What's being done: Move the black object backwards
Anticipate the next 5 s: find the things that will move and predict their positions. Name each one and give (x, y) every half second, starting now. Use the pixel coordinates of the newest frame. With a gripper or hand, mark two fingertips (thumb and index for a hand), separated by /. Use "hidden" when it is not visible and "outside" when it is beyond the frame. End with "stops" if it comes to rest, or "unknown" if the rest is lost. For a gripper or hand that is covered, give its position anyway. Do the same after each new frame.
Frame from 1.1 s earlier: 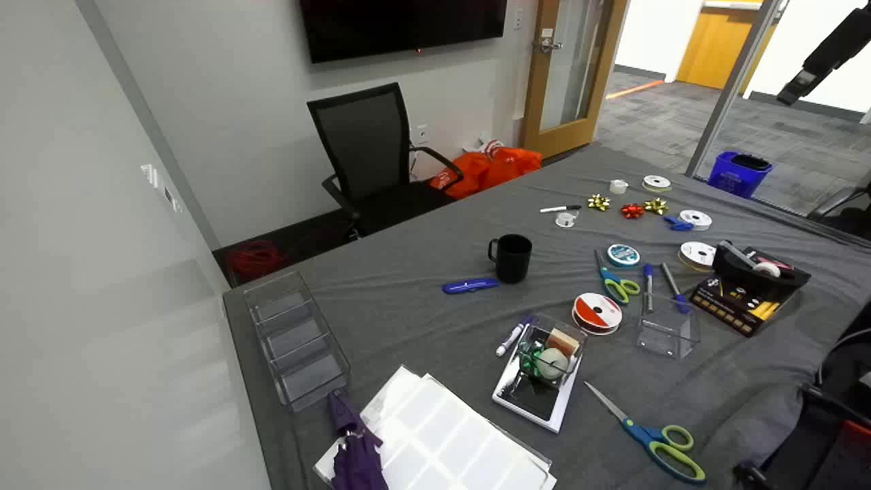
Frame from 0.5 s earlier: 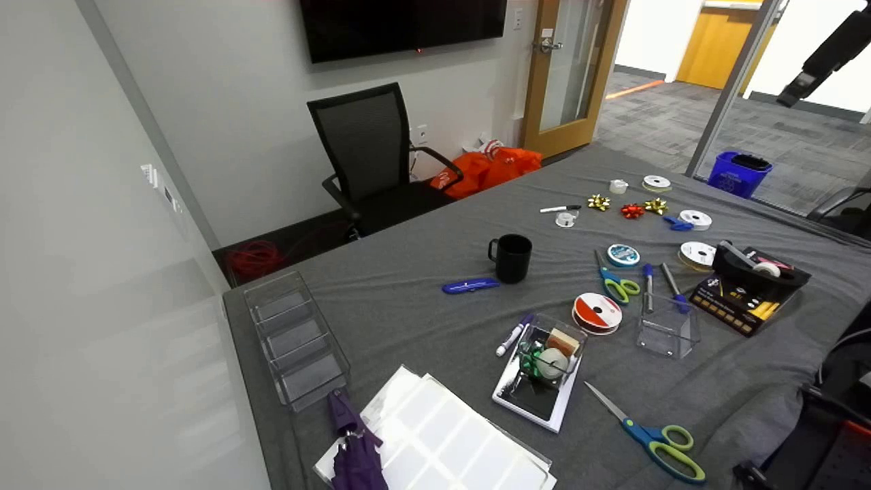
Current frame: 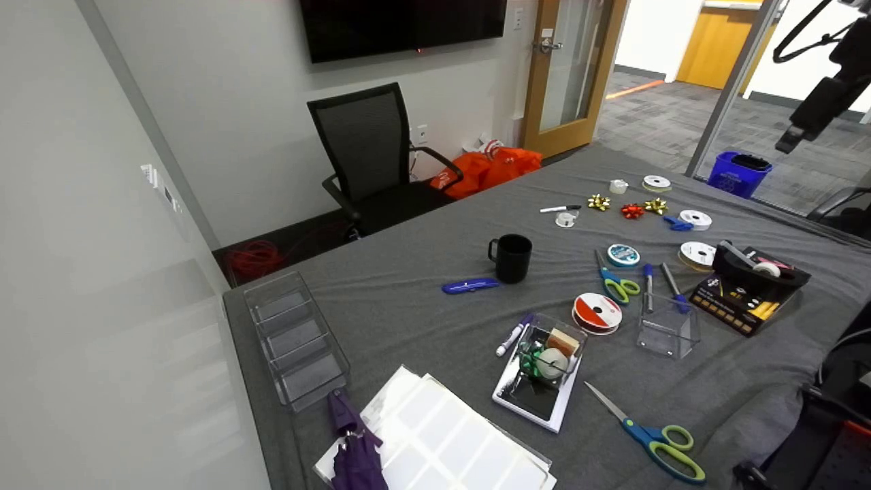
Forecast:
black tape dispenser: (755, 275) (755, 275) (755, 275) (755, 275) (755, 275) (755, 275) (755, 275) (755, 275) (748, 270) (740, 264) (728, 254)
gripper: (806, 136)/(785, 148) (800, 178)/(778, 190) (801, 186)/(780, 200) (799, 201)/(780, 216) (793, 235)/(780, 250) (791, 248)/(781, 268) (787, 254)/(775, 273) (780, 262)/(768, 280) (771, 273)/(762, 286) (770, 271)/(760, 284) (745, 255)/(730, 264)

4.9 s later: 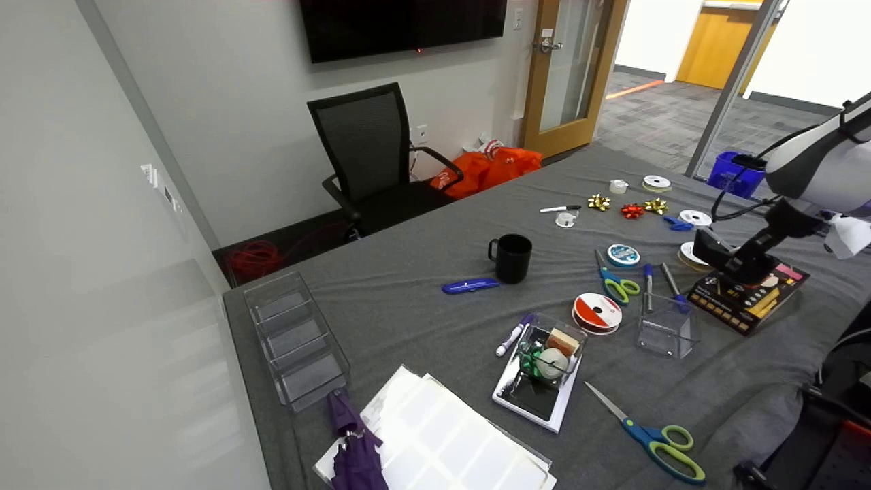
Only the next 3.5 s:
black tape dispenser: (732, 259) (701, 221) (667, 194) (642, 196) (634, 204) (633, 216) (629, 222) (629, 223)
human hand: outside outside (803, 169)/(783, 168) (785, 180)/(766, 181) (777, 195)/(759, 197) (778, 200)/(762, 203) (784, 197)/(764, 198) (830, 166)/(809, 166)
gripper: (749, 258)/(735, 268) (716, 223)/(696, 228) (679, 197)/(655, 198) (654, 203)/(630, 201) (645, 209)/(621, 207) (646, 218)/(622, 217) (643, 216)/(616, 216) (646, 202)/(613, 203)

